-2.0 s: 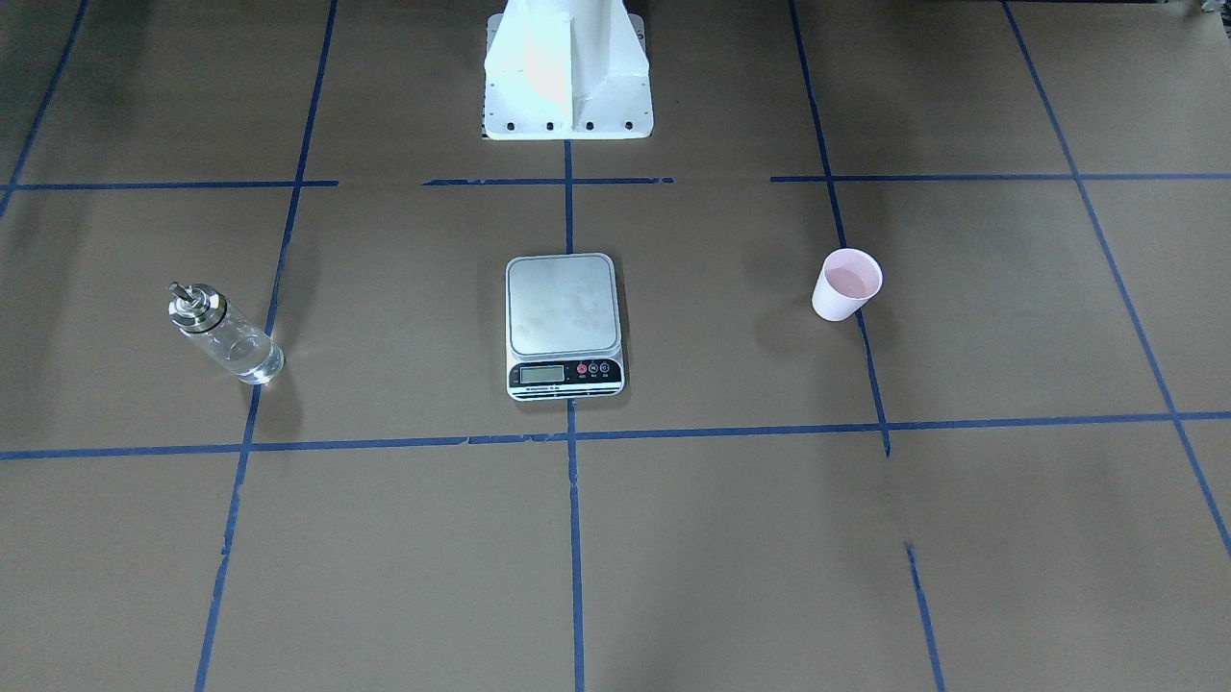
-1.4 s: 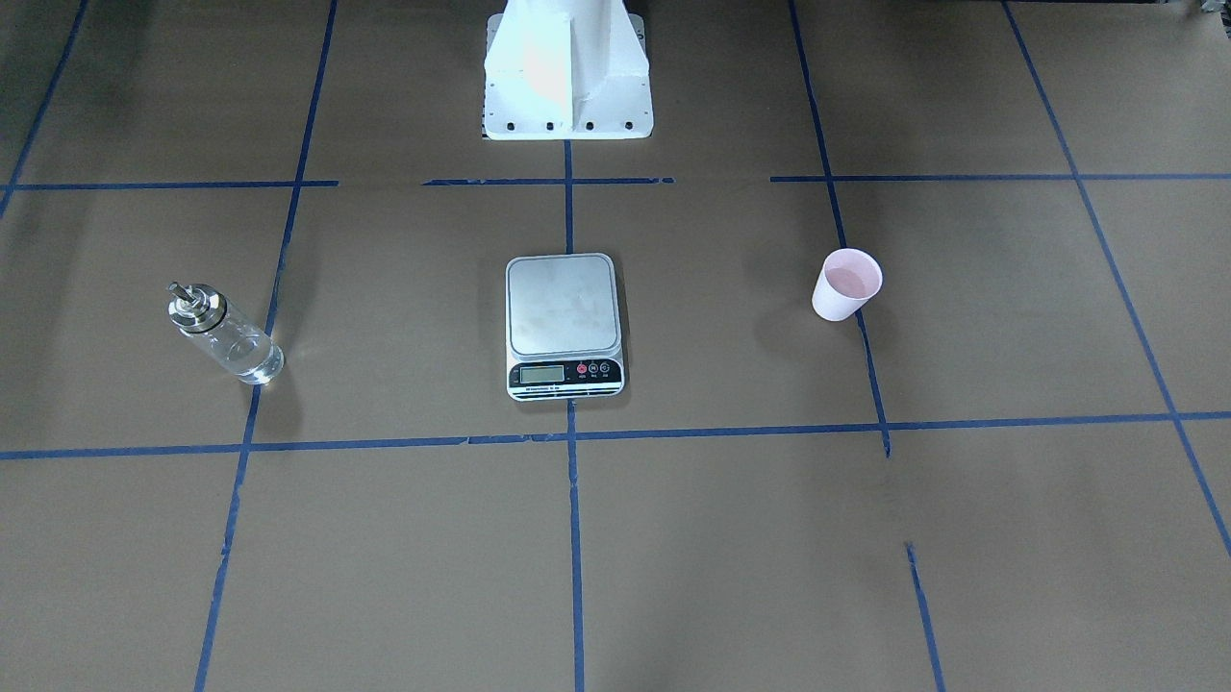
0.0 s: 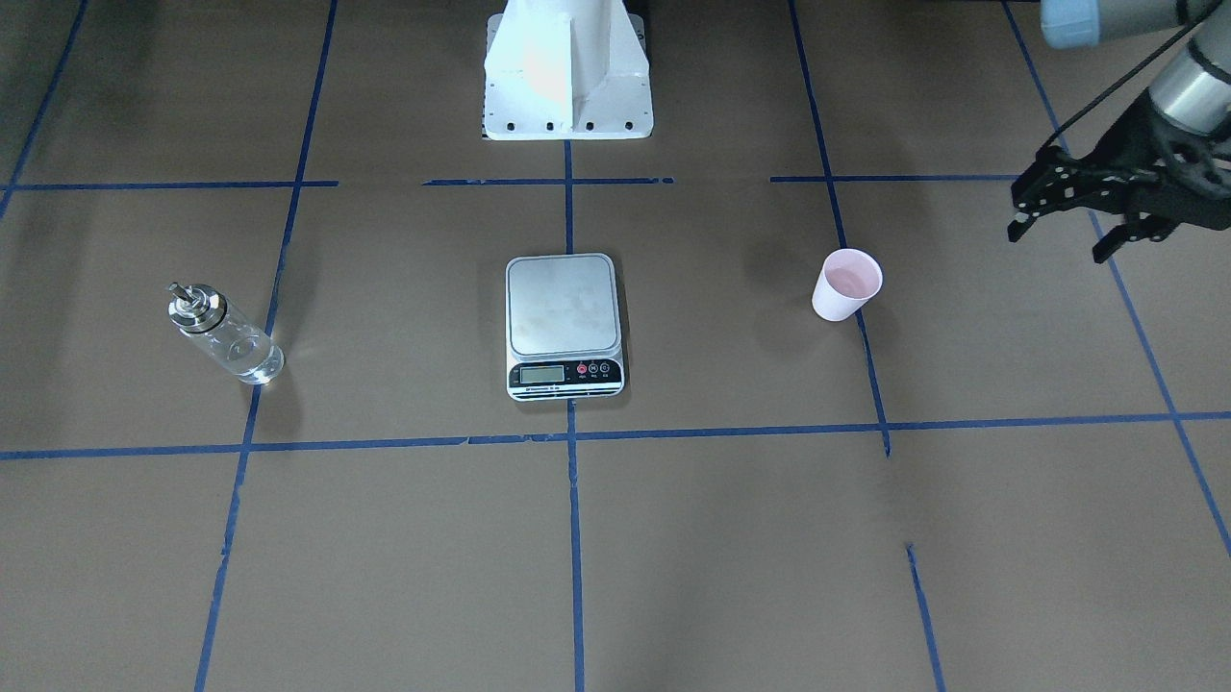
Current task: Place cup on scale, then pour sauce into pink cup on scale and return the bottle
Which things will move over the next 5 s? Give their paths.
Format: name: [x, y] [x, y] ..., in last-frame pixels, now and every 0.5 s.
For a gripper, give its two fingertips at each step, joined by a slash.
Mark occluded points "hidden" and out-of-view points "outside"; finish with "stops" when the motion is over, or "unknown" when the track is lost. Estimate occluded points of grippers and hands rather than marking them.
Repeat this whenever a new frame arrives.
pink plastic cup: [846, 284] [846, 284] [846, 284] [846, 284] [846, 284] [840, 271] [830, 250] [788, 236] [699, 249] [618, 276] [553, 298]
robot's left gripper: [1089, 258]/[1010, 238] [972, 254]/[903, 251] [937, 263]/[870, 262] [913, 273]/[848, 271] [906, 279]/[846, 277] [881, 281]/[863, 281] [866, 261]/[864, 261] [826, 230]/[824, 230] [706, 237]/[704, 237] [602, 252]/[600, 253] [579, 287]/[577, 288]

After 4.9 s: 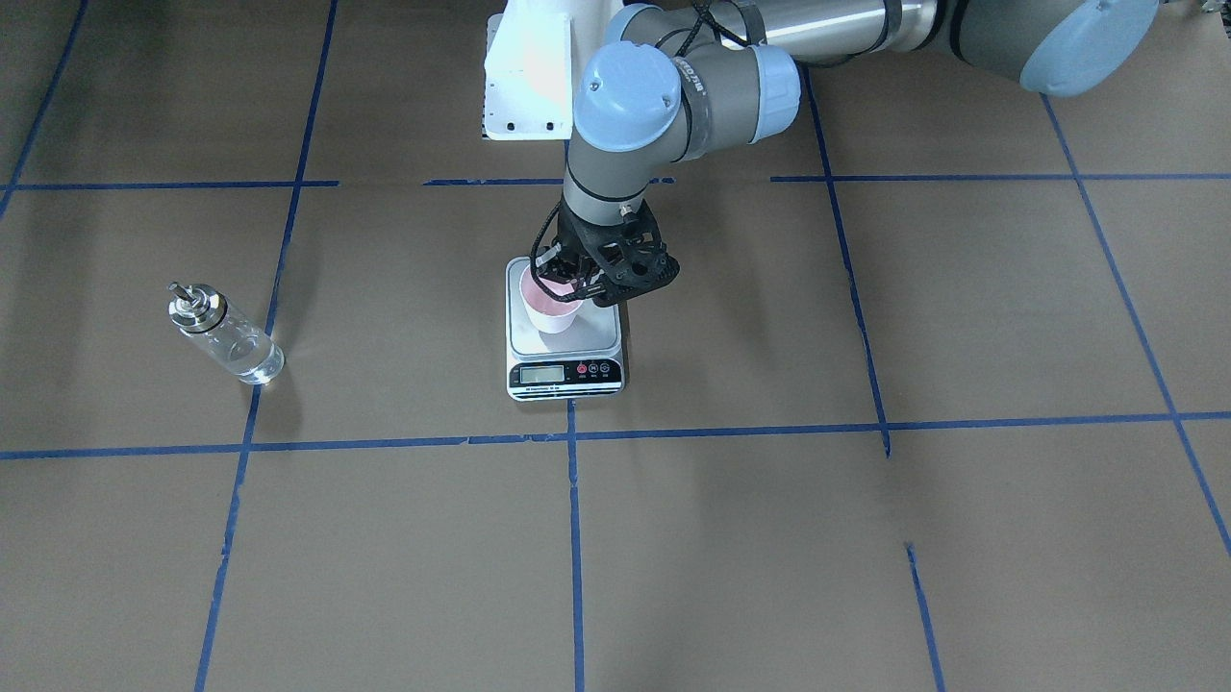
robot's left gripper: [578, 284]/[576, 285] [587, 290]/[585, 291] [607, 275]/[589, 281] [641, 235]/[576, 247] [708, 222]/[636, 223] [826, 278]/[747, 274] [982, 305]/[892, 295] [1157, 317]/[1055, 299] outside/[1130, 290] outside/[1151, 293] outside/[1152, 295]
robot's right gripper: outside outside outside outside outside [31, 174]/outside [250, 210]/[172, 207] [296, 219]/[220, 223] [246, 246]/[172, 254] [223, 267]/[146, 270] [258, 278]/[181, 279]

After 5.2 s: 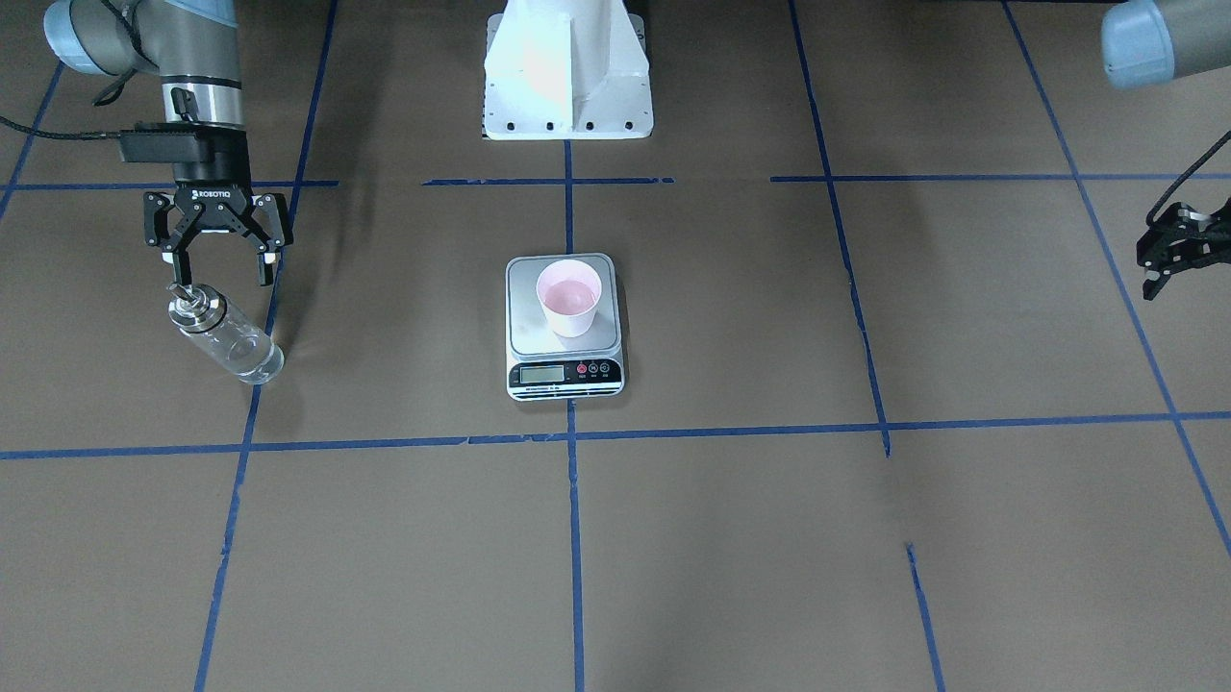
robot's left gripper: outside/[1153, 295] outside/[1158, 294] outside/[1161, 295] outside/[1162, 294] outside/[1163, 291] outside/[1164, 290] outside/[1165, 289] outside/[1165, 289] outside/[1165, 289] outside/[1171, 288] outside/[1179, 283]
robot's right gripper: [264, 286]/[188, 285] [274, 306]/[199, 304] [270, 314]/[194, 311] [276, 326]/[201, 322] [283, 332]/[209, 328] [271, 341]/[197, 335] [271, 353]/[197, 346] [270, 356]/[196, 349] [249, 368]/[195, 362] [256, 366]/[198, 362] [270, 358]/[208, 356]

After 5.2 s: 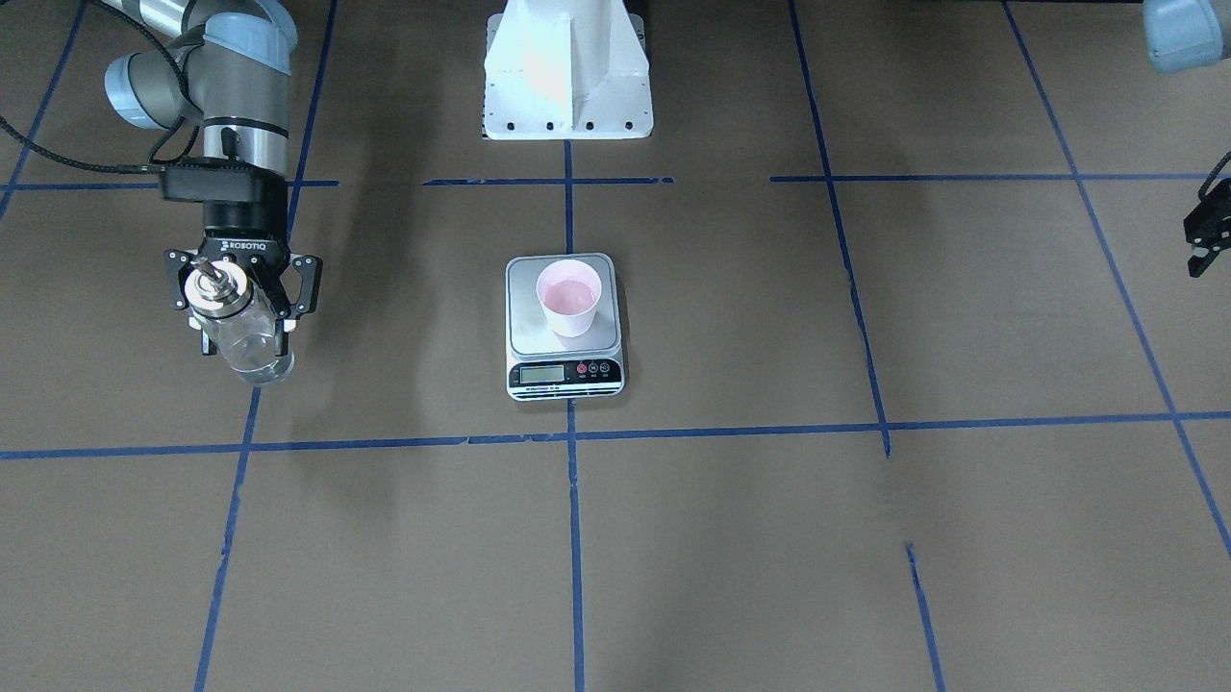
clear glass bottle with metal spout: [240, 323] [288, 316] [335, 308] [373, 306] [395, 311] [415, 315] [415, 308] [414, 301] [411, 295] [413, 288] [419, 283]
robot's left gripper: outside/[1200, 273] outside outside outside outside outside outside outside outside outside outside
robot's right gripper: [277, 357]/[213, 355] [287, 356]/[220, 354] [362, 344]/[299, 339] [407, 331]/[358, 328] [430, 334]/[395, 327] [416, 345]/[393, 331] [406, 340]/[396, 321] [402, 333]/[401, 309] [396, 330]/[404, 303] [393, 324]/[404, 294] [403, 318]/[411, 287]

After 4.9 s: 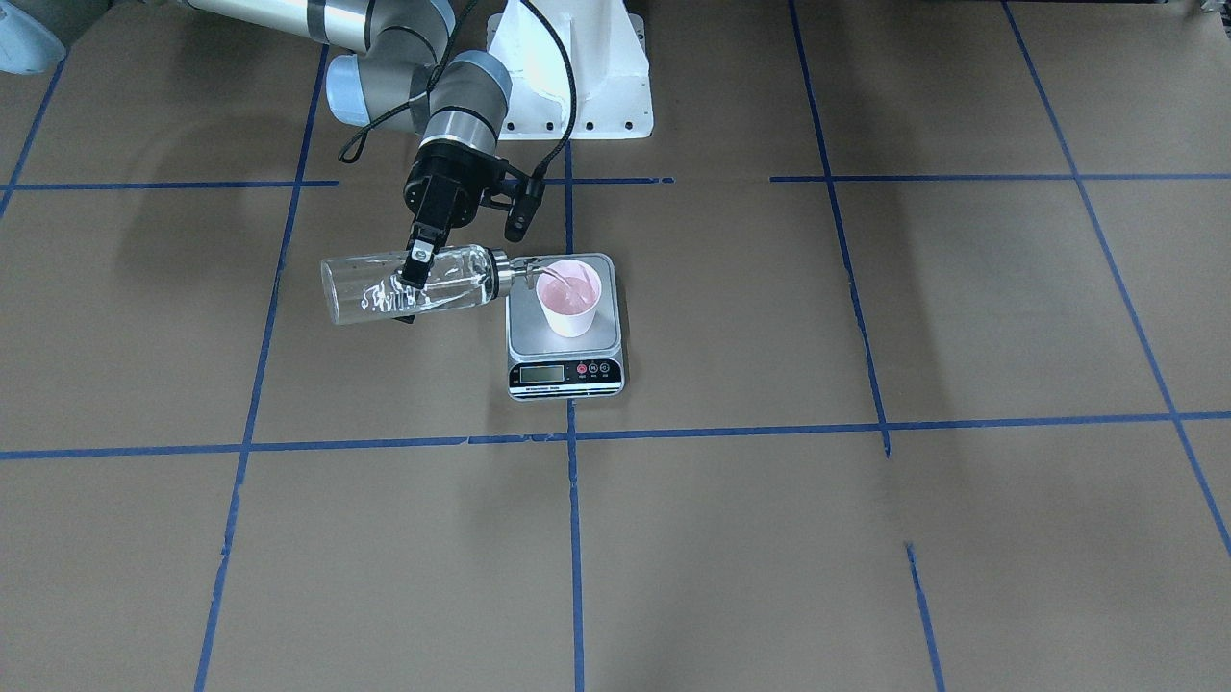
clear glass bottle with metal spout: [417, 283] [424, 283] [431, 286] [437, 290] [436, 292] [408, 292] [380, 292] [342, 297] [287, 309] [235, 321] [232, 329]
robot's right gripper: [401, 319]/[410, 288] [410, 319]/[412, 288] [422, 326]/[411, 298] [430, 327]/[410, 301] [456, 325]/[417, 307] [461, 320]/[407, 313] [445, 324]/[386, 324] [369, 321]/[309, 326] [297, 339]/[237, 340] [273, 351]/[217, 350] [266, 363]/[212, 360]

